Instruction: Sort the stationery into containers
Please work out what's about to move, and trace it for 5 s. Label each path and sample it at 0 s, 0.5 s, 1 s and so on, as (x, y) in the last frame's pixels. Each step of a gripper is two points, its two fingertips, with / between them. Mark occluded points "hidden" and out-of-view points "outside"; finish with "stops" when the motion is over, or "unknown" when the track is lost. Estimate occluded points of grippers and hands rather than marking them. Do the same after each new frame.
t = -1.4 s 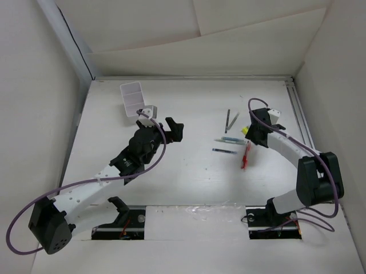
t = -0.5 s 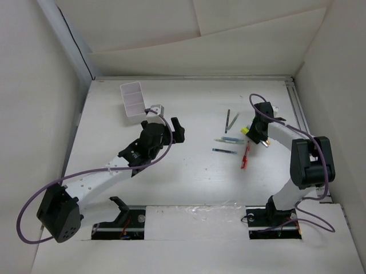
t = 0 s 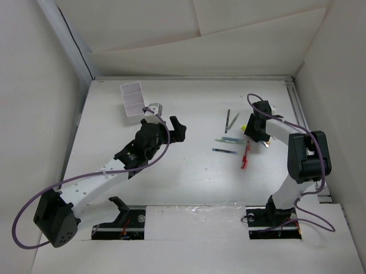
black highlighter with yellow cap: (250, 134) hidden hidden hidden hidden (230, 117) (214, 123) (200, 127) (192, 129) (191, 128) (189, 128)
left gripper: (171, 116)/(186, 127) (172, 117)/(187, 127) (172, 117)/(187, 128) (172, 117)/(187, 127) (171, 116)/(187, 127) (170, 114)/(186, 126) (174, 110)/(189, 122) (177, 106)/(190, 120) (179, 105)/(190, 120) (179, 105)/(191, 118) (184, 114)/(189, 118)
right gripper: (245, 134)/(261, 141) (245, 134)/(258, 140) (246, 134)/(255, 139) (242, 132)/(249, 137) (236, 128)/(241, 133) (230, 125)/(233, 129) (213, 130)/(217, 135) (199, 134)/(205, 138) (191, 135)/(198, 140) (190, 135)/(197, 139) (190, 135)/(200, 142)

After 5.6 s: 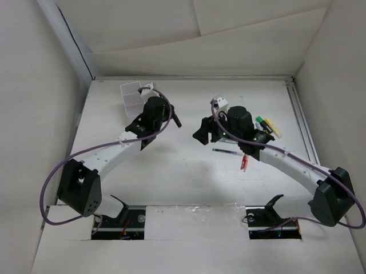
black highlighter with yellow cap: (175, 118) hidden hidden hidden hidden hidden hidden (138, 92) stops
left gripper: (170, 108)/(174, 111) (134, 86)/(139, 87) (137, 88)/(142, 89) (137, 86)/(142, 88) (136, 88)/(143, 90) (134, 88)/(149, 93) (162, 82)/(172, 93) (190, 130)/(198, 139) (195, 135)/(204, 143) stops
right gripper: (193, 135)/(205, 144) (196, 133)/(208, 142) (196, 134)/(208, 143) (195, 135)/(208, 144) (195, 135)/(208, 144) (200, 133)/(211, 142) (235, 121)/(242, 131) (263, 122)/(274, 131) (260, 123)/(274, 131) (259, 122)/(273, 130) (257, 120)/(271, 129)

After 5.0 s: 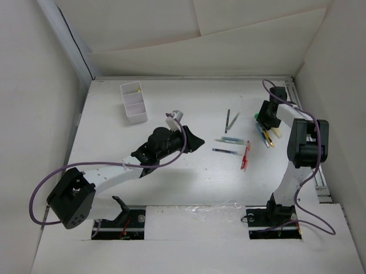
black highlighter with green cap: (262, 122) (262, 121) hidden hidden hidden (204, 128) (202, 129) (198, 130) (194, 128) (177, 119) hidden
left gripper: (197, 136)/(205, 142) (197, 136)/(205, 142) (197, 135)/(204, 142) (195, 135)/(202, 141) (192, 127)/(201, 136) (192, 115)/(202, 129) (191, 110)/(201, 125) (193, 115)/(199, 122) (190, 116)/(195, 119) (165, 105)/(169, 105) (133, 88)/(137, 88)
right gripper: (257, 120)/(271, 129) (257, 120)/(267, 128) (254, 120)/(261, 126) (253, 120)/(259, 126) (236, 120)/(241, 123) (214, 132)/(219, 136) (202, 139)/(208, 143) (199, 141)/(205, 145) (199, 139)/(207, 145) (204, 132)/(215, 140) (204, 134)/(214, 143)

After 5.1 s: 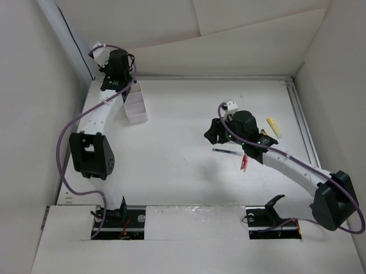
left gripper: (125, 84)/(129, 84) (132, 86)/(136, 86) (139, 92)/(144, 92) (148, 99)/(153, 101) (156, 107)/(161, 109) (165, 115)/(170, 117) (173, 122)/(179, 126) (182, 130)/(188, 134) (190, 138)/(197, 143) (195, 142)/(201, 147) (193, 141)/(200, 146)
right gripper: (204, 135)/(213, 144) (204, 135)/(213, 144) (210, 134)/(221, 144) (219, 133)/(230, 142) (227, 132)/(239, 141) (235, 131)/(248, 140) (243, 130)/(258, 139) (252, 128)/(267, 138) (260, 127)/(276, 137) (264, 126)/(280, 136) (264, 126)/(276, 133)

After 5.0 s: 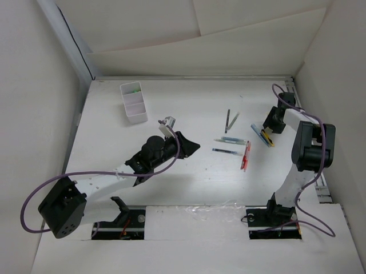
pale yellow highlighter: (271, 124) (270, 121) (266, 116) (243, 113) (199, 120) (184, 124) (184, 127) (184, 127) (185, 128) (185, 128) (163, 88)
left gripper: (193, 141)/(200, 146) (193, 141)/(200, 146) (196, 140)/(203, 145) (195, 128)/(204, 136) (183, 103)/(196, 118) (170, 102)/(178, 113) (173, 100)/(184, 115) (175, 105)/(185, 116) (180, 116)/(186, 119) (181, 119)/(186, 118) (155, 83)/(159, 81)
right gripper: (264, 126)/(276, 133) (264, 125)/(272, 130) (261, 121)/(267, 125) (241, 121)/(246, 124) (201, 130)/(206, 134) (189, 136)/(195, 139) (188, 138)/(194, 141) (188, 138)/(194, 142) (188, 139)/(194, 142) (187, 139)/(198, 144) (192, 133)/(204, 141)

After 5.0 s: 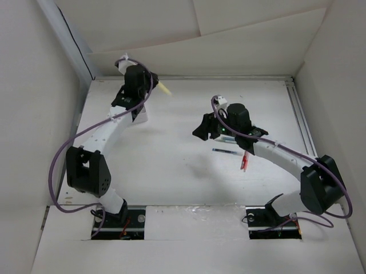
pale yellow highlighter: (162, 87) (123, 85) (124, 87) hidden hidden (127, 93) stops
left gripper: (154, 82)/(158, 79) (118, 81)/(123, 79) (121, 83)/(125, 82) (125, 87)/(131, 86) (121, 87)/(134, 89) (141, 79)/(154, 85) (177, 108)/(187, 117) (201, 134)/(209, 143) (205, 141)/(213, 149) (203, 140)/(211, 147) (202, 140)/(210, 147)
right gripper: (192, 133)/(205, 140) (192, 134)/(205, 142) (192, 135)/(205, 142) (192, 135)/(205, 142) (192, 135)/(205, 142) (207, 127)/(217, 138) (230, 126)/(238, 134) (251, 126)/(262, 134) (256, 126)/(272, 135) (250, 127)/(269, 135) (249, 128)/(266, 135)

